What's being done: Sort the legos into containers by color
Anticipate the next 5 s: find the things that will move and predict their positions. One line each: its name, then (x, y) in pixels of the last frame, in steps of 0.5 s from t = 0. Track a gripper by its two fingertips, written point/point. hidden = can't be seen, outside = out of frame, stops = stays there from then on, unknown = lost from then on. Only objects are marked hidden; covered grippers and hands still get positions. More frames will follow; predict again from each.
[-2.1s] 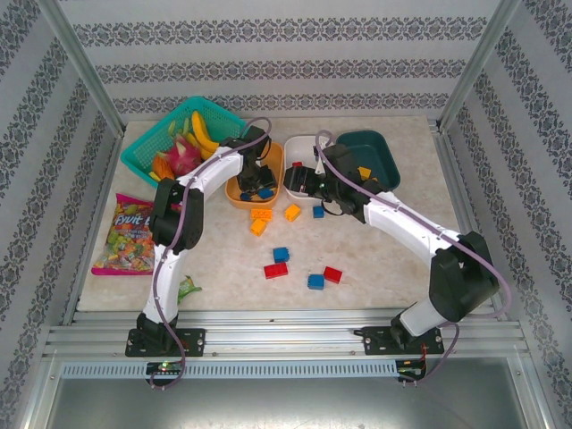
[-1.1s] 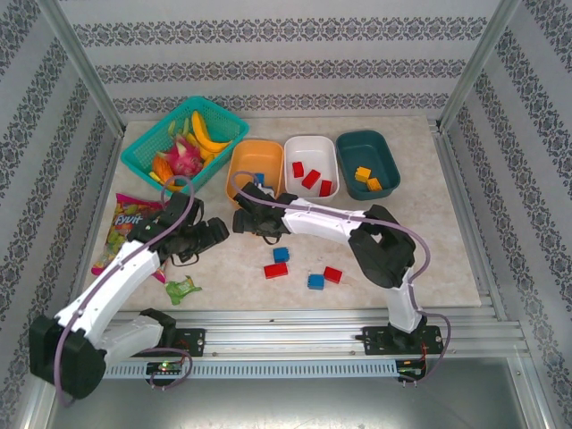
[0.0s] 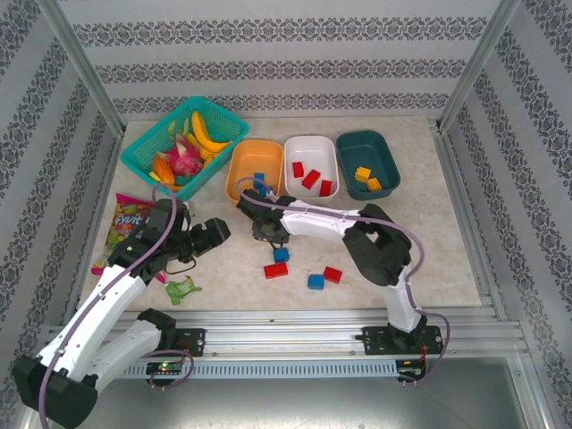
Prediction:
small orange lego brick: hidden hidden (360, 164) (363, 169) (370, 164) (371, 169) hidden (373, 167) stops
robot's left gripper: (205, 245)/(227, 233) (257, 206)/(279, 197) (289, 180)/(310, 171) (291, 179)/(311, 171) (291, 179)/(312, 171) (292, 184)/(313, 177) (274, 208)/(298, 206) (267, 254)/(295, 256) (274, 254)/(287, 255) (279, 218)/(292, 218) (259, 165)/(270, 163)
robot's right gripper: (265, 233)/(273, 234) (319, 184)/(328, 186) (359, 160)/(368, 162) (363, 169)/(371, 171) (370, 160)/(378, 162) (365, 167)/(381, 170) (344, 147)/(367, 151) (317, 239)/(339, 238) (319, 244)/(339, 244) (312, 226)/(332, 225) (294, 183)/(315, 186)

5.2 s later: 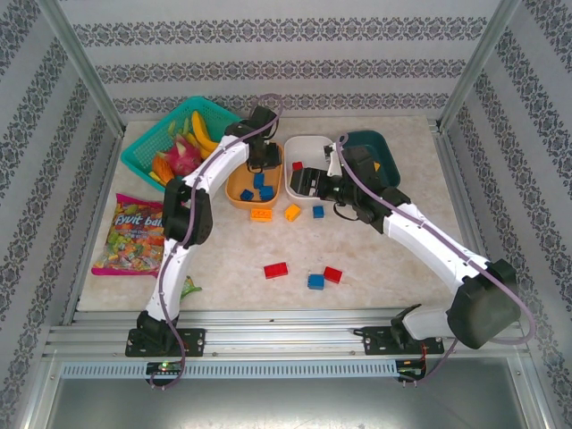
long red lego brick: (275, 270) (275, 270) (275, 270) (275, 270) hidden hidden hidden hidden (313, 155) (316, 159) (315, 160)
robot's left gripper: (263, 164)/(274, 162) (264, 167)/(277, 165) (262, 169)/(278, 165) (217, 208)/(239, 199) (204, 260)/(223, 251) (200, 272)/(219, 263) (206, 267)/(225, 258) (241, 211)/(260, 202) (269, 183)/(286, 174) (271, 179)/(289, 172) (278, 199)/(298, 196)
robot's right gripper: (293, 179)/(314, 183) (295, 178)/(316, 183) (294, 182)/(317, 184) (268, 266)/(286, 244) (277, 283)/(283, 257) (274, 274)/(278, 260) (275, 258)/(279, 251) (308, 158)/(316, 156) (310, 151)/(317, 151) (310, 158)/(324, 158) (309, 139)/(326, 138)

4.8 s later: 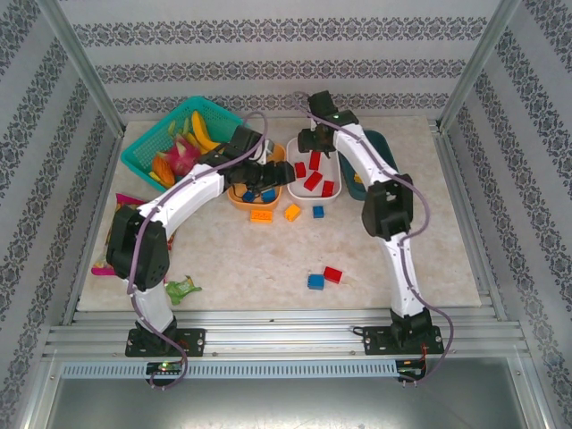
robot's left gripper: (275, 186)/(293, 180) (283, 222)/(302, 222) (288, 274)/(306, 288) (301, 267)/(313, 294) (314, 270)/(321, 289) (314, 277)/(319, 290) (311, 272)/(315, 281) (268, 190)/(277, 194) (253, 163)/(262, 164) (243, 171)/(253, 172) (240, 175)/(257, 176)
robot's right gripper: (305, 147)/(321, 146) (319, 177)/(338, 177) (334, 225)/(356, 229) (340, 226)/(363, 233) (344, 225)/(366, 234) (347, 220)/(370, 230) (345, 214)/(367, 223) (313, 165)/(332, 174) (281, 171)/(299, 181) (278, 180)/(296, 189) (276, 196)/(296, 201)

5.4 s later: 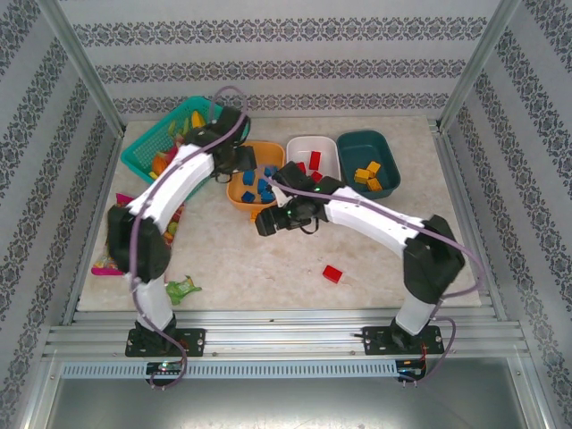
long orange lego brick: (261, 216) hidden hidden hidden hidden hidden (355, 151) (354, 155) stops
robot's left gripper: (224, 169)/(248, 164) (195, 233)/(221, 223) (185, 238)/(211, 226) (186, 242)/(210, 231) (192, 253)/(217, 243) (237, 214)/(260, 205) (277, 184)/(299, 177) (290, 175)/(313, 169) (290, 185)/(314, 184) (290, 221)/(312, 227) (307, 231)/(330, 234)
robot's right gripper: (263, 228)/(286, 222) (243, 226)/(272, 222) (249, 224)/(277, 224) (254, 219)/(273, 220) (261, 228)/(280, 229) (319, 175)/(339, 181) (349, 146)/(365, 153) (348, 152)/(365, 160) (349, 138)/(368, 149) (343, 169)/(365, 178) (357, 219)/(377, 229)

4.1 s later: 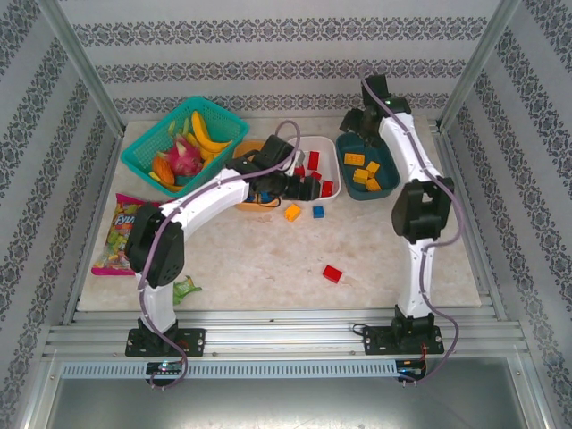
blue lego brick: (318, 212) hidden hidden hidden hidden hidden hidden hidden hidden hidden (256, 164)
robot's left gripper: (292, 193)/(316, 194) (293, 228)/(315, 234) (306, 230)/(329, 231) (309, 221)/(330, 220) (309, 218)/(324, 216) (312, 215)/(321, 215) (297, 229)/(305, 229) (269, 195)/(279, 193) (248, 163)/(256, 160) (251, 164)/(259, 161) (249, 166)/(264, 161)
robot's right gripper: (348, 130)/(368, 141) (346, 188)/(368, 197) (359, 222)/(379, 231) (358, 226)/(378, 236) (356, 233)/(375, 243) (355, 233)/(375, 243) (354, 231)/(374, 242) (342, 224)/(363, 233) (313, 197)/(332, 205) (303, 184)/(321, 194) (312, 197)/(332, 207)

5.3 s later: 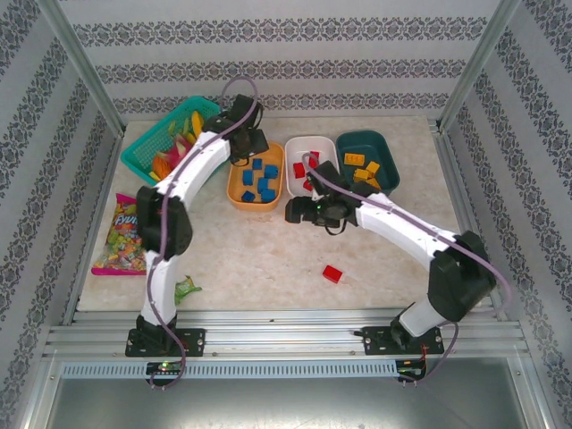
robot's left gripper: (241, 155)/(260, 148) (215, 215)/(234, 206) (212, 218)/(231, 208) (216, 223)/(234, 213) (256, 199)/(274, 191) (295, 179)/(312, 172) (306, 168)/(323, 162) (302, 180)/(319, 174) (301, 206)/(320, 209) (317, 270)/(332, 287) (317, 268)/(340, 288)
robot's right gripper: (292, 216)/(318, 219) (282, 215)/(308, 221) (281, 212)/(301, 217) (289, 214)/(297, 217) (326, 173)/(335, 176) (367, 146)/(375, 150) (366, 143)/(373, 147) (364, 148)/(377, 154) (355, 135)/(372, 143) (351, 200)/(372, 210) (370, 203)/(396, 216)

